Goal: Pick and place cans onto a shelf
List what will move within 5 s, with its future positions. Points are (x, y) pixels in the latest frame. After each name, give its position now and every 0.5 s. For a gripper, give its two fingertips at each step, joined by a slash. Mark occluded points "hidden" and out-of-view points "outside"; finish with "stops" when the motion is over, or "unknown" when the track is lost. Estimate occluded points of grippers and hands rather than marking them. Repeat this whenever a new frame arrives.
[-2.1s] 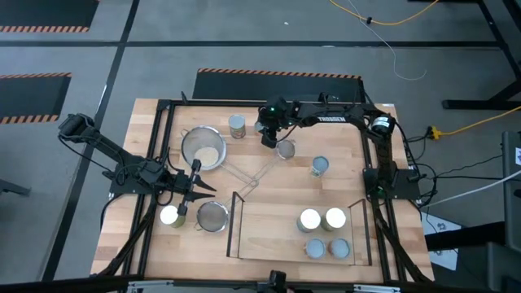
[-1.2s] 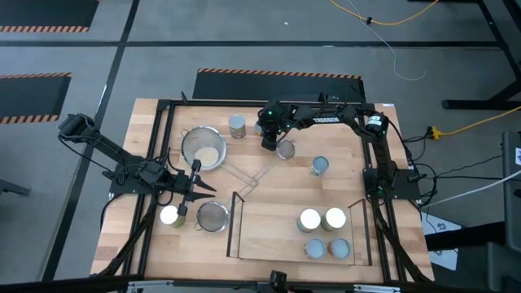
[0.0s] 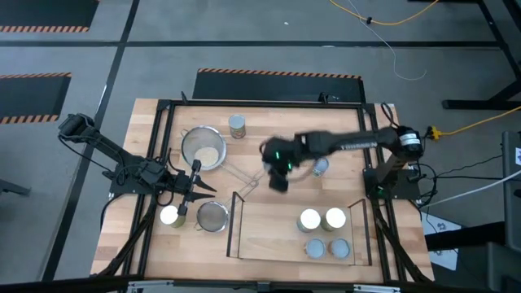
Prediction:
small can with grey lid: (270, 164) hidden (283, 234) (283, 237) (284, 240) (282, 242) (278, 241) (275, 240) (277, 240) (279, 243) (279, 244)
robot's right gripper: (269, 173)/(269, 173) (277, 219)/(277, 218) (280, 242)/(281, 242) (284, 243)/(284, 243) (282, 250)/(283, 249) (281, 248)/(281, 247) (277, 250)/(277, 249) (272, 249)/(272, 248) (277, 249)/(277, 248) stops

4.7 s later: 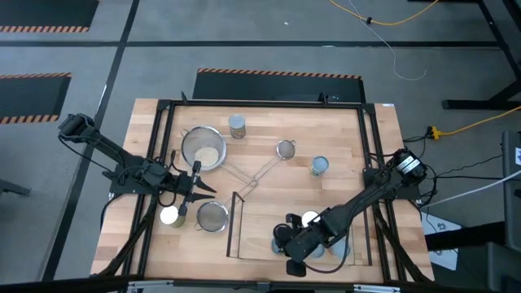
small can with yellow-green label: (319, 166) (319, 166) (319, 166) (319, 166) (319, 166) (319, 166) (319, 166) (319, 166) (319, 166) (318, 166) (306, 164)
robot's left gripper: (216, 193)/(215, 197) (216, 193)/(215, 197) (216, 193)/(215, 197) (216, 190)/(215, 194) (227, 164)/(227, 169) (253, 138)/(254, 142) (261, 138)/(262, 141) stops
robot's right gripper: (279, 252)/(279, 248) (279, 255)/(279, 252) (292, 225)/(291, 221) (317, 186)/(317, 183) (327, 175)/(327, 172) (323, 180)/(324, 177) (322, 173)/(323, 170) (319, 168)/(319, 165) (318, 172)/(318, 169) (318, 172)/(318, 169) (310, 168)/(310, 167)

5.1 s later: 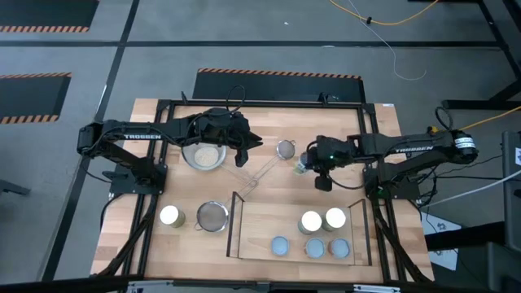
small can with yellow-green label: (304, 164) (295, 184) (287, 205) (285, 217) (288, 217) stops
robot's left gripper: (262, 140)/(262, 143) (262, 140)/(262, 143) (262, 140)/(262, 143) (262, 140)/(262, 143) (262, 140)/(262, 143) (262, 140)/(262, 143) (262, 140)/(262, 143) (255, 127)/(256, 131) (243, 116)/(247, 121) (244, 124)/(247, 129) (242, 125)/(245, 130)
robot's right gripper: (306, 168)/(306, 167) (292, 193)/(292, 193) (288, 213)/(288, 213) (290, 222)/(290, 221) (290, 223)/(289, 221) (290, 224)/(289, 219) (295, 220)/(293, 215) (307, 201)/(305, 196) (311, 183)/(311, 178) stops

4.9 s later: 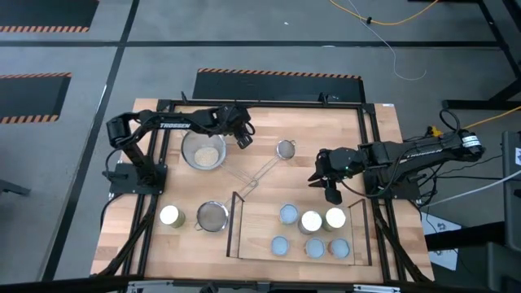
tall can with silver lid: hidden hidden hidden (249, 136) (252, 173) (254, 210) (256, 239) stops
robot's left gripper: (242, 125)/(245, 130) (242, 126)/(244, 128) (243, 127)/(243, 127) (250, 135)/(250, 135) (258, 174)/(258, 174) (255, 229)/(255, 229) (255, 245)/(255, 245) (255, 244)/(255, 244) (255, 243)/(255, 245) (256, 242)/(255, 246) (257, 243)/(256, 252)

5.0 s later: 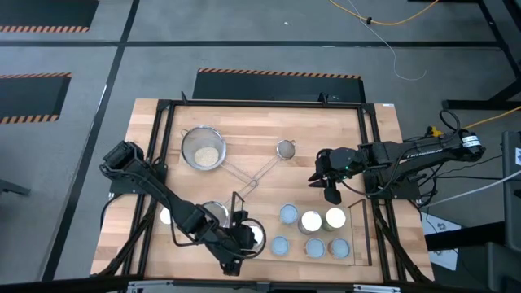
robot's left gripper: (257, 243)/(256, 252) (259, 242)/(258, 250) (259, 245)/(258, 247) (257, 247)/(257, 248) (255, 248)/(254, 251) (255, 240)/(254, 246) (207, 211)/(207, 217) (170, 218)/(170, 224) (160, 217)/(160, 223) stops

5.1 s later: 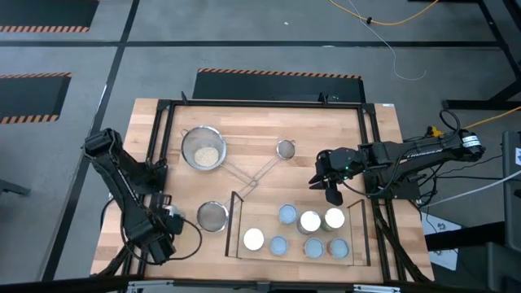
tall can with green label: (172, 216) (172, 215) (172, 214) (179, 207) (188, 198) (218, 169) (255, 168) (261, 195) (258, 212) stops
robot's left gripper: (162, 218)/(161, 223) (164, 219)/(163, 222) (170, 222)/(170, 222) (180, 218)/(180, 218) (188, 210)/(188, 210) (210, 175)/(210, 175) (249, 166)/(249, 166) (254, 196)/(254, 196) (251, 215)/(251, 215) stops

